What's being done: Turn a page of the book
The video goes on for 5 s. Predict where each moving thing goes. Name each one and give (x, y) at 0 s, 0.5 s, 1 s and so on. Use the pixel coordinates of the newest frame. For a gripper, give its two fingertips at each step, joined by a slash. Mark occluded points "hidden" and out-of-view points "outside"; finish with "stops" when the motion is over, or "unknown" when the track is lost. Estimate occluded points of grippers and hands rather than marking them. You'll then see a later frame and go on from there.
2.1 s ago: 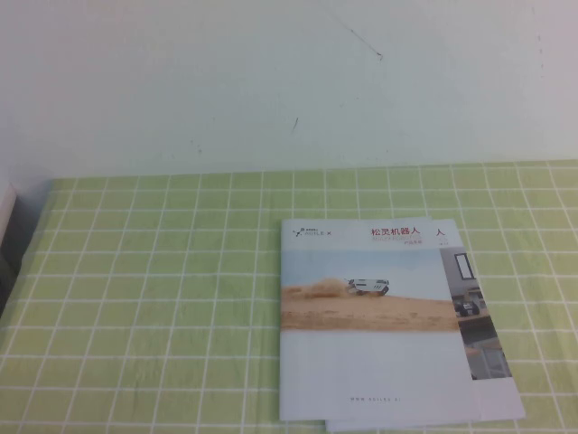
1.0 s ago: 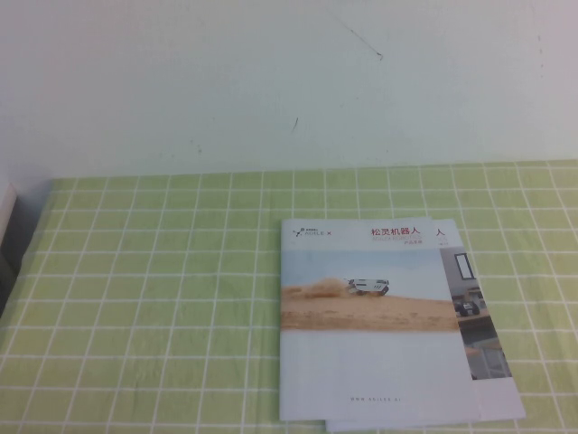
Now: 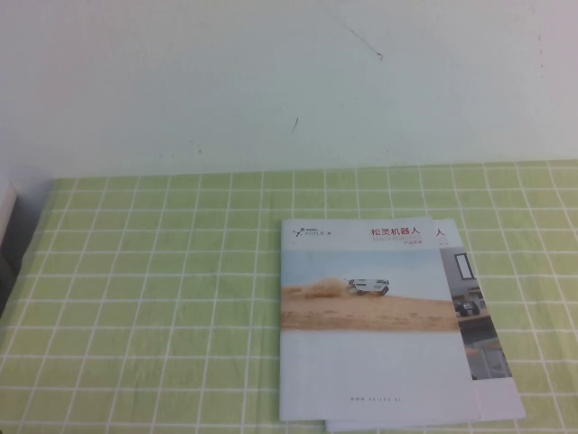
robot's left gripper: outside outside (25, 414)/(26, 414) outside outside (67, 413)/(67, 413) (81, 282)/(81, 282) (276, 314)/(276, 314) (298, 338)/(298, 338) (298, 358)/(298, 358) (298, 359)/(298, 359)
robot's right gripper: outside outside outside outside outside outside outside outside (544, 330)/(544, 330) (506, 357)/(507, 357) (455, 346)/(491, 338)

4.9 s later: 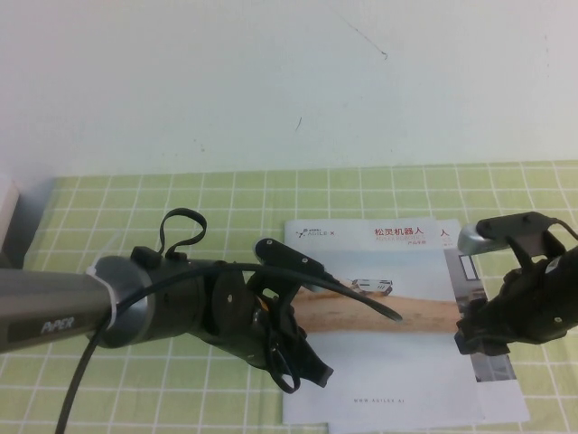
white booklet with desert rover cover: (370, 319) (370, 319) (370, 319) (370, 319) (370, 317) (368, 311) (366, 306) (365, 303) (363, 301) (355, 302) (349, 303)
robot's left gripper: (298, 359)/(298, 359) (299, 359)/(299, 359) (299, 359)/(299, 359) (299, 359)/(299, 359) (299, 360)/(299, 360) (299, 359)/(299, 359) (299, 359)/(299, 359) (299, 359)/(299, 359) (299, 359)/(299, 359) (303, 327)/(303, 327) (329, 279)/(329, 279)
robot's right gripper: (458, 345)/(493, 336) (436, 348)/(471, 344) (432, 336)/(462, 331) (431, 341)/(459, 337) (424, 332)/(453, 330) (419, 314)/(448, 314) (381, 282)/(399, 283) (364, 268)/(376, 269) (354, 267)/(362, 267) stops

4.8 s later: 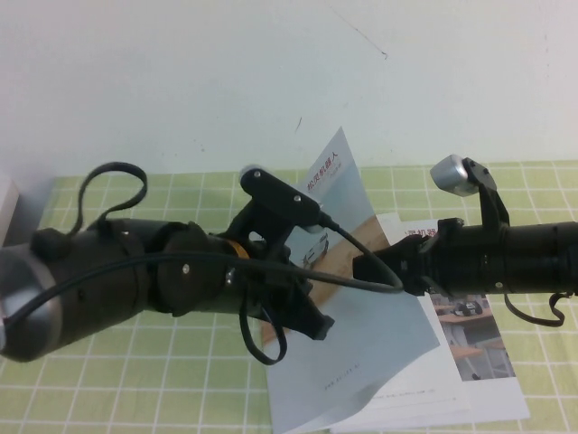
white booklet with desert rover cover: (350, 303) (349, 303) (348, 303) (346, 303) (340, 300) (330, 295) (320, 289) (321, 291) (321, 293) (318, 290) (300, 281)
robot's left gripper: (306, 288)/(306, 288) (442, 372)/(443, 372) (444, 430)/(444, 430) (445, 425)/(445, 426) (409, 384)/(410, 384) (402, 376)/(402, 376) (402, 376)/(402, 376) (399, 378)/(399, 378) (362, 348)/(362, 348) (323, 253)/(323, 253) (249, 259)/(249, 259)
robot's right gripper: (354, 267)/(361, 267) (354, 267)/(361, 267) (354, 267)/(361, 266) (354, 267)/(361, 266) (355, 267)/(362, 266) (357, 266)/(365, 264) (354, 263)/(361, 261) (342, 241)/(348, 239) (343, 240)/(349, 238) (343, 241)/(349, 238) (348, 245)/(355, 242)

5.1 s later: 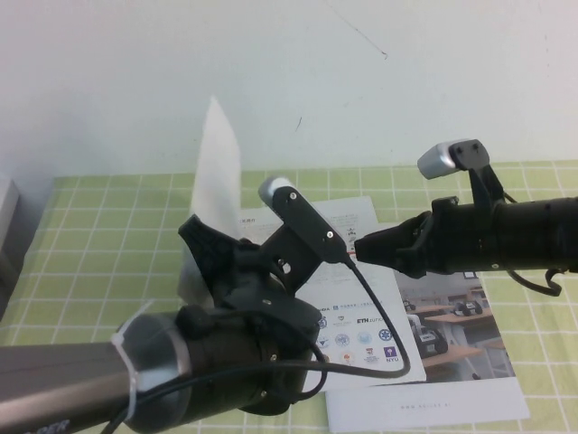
white booklet with desert rover cover: (296, 279) (234, 293) (230, 306) (236, 297) (279, 317) (286, 325) (285, 325) (286, 325) (289, 323) (293, 322) (298, 321)
robot's left gripper: (237, 259)/(237, 259) (153, 298)/(153, 298) (204, 304)/(204, 304) (221, 315)/(221, 315) (278, 333)/(278, 333) (250, 244)/(250, 244) (219, 235)/(219, 235) (222, 248)/(222, 248) (216, 249)/(216, 249) (220, 248)/(220, 248) (216, 232)/(216, 232)
robot's right gripper: (357, 248)/(364, 245) (386, 291)/(393, 288) (397, 309)/(402, 308) (407, 330)/(407, 329) (425, 314)/(425, 314) (450, 273)/(450, 273) (449, 283)/(449, 283) (390, 213)/(390, 213) (381, 249)/(381, 249) (422, 274)/(422, 274) (439, 216)/(439, 216)

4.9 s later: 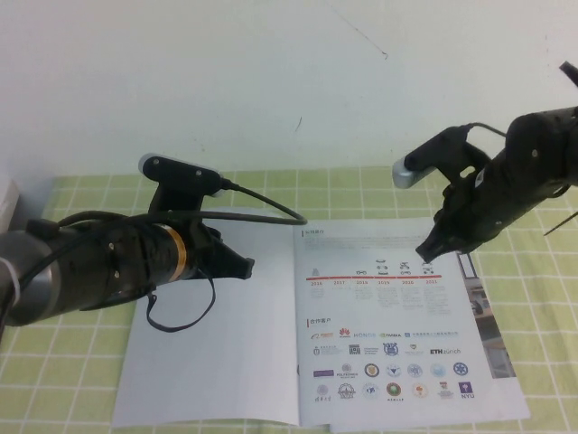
robot's left gripper: (218, 245)/(218, 245) (154, 137)/(154, 137) (60, 245)/(60, 245) (20, 301)/(20, 301) (20, 300)/(20, 301) (20, 300)/(20, 300) (20, 300)/(20, 300) (20, 300)/(20, 300) (20, 300)/(20, 300) (17, 299)/(17, 299) outside
robot's right gripper: (437, 243)/(437, 243) (523, 186)/(523, 186) outside outside outside outside outside outside outside stops

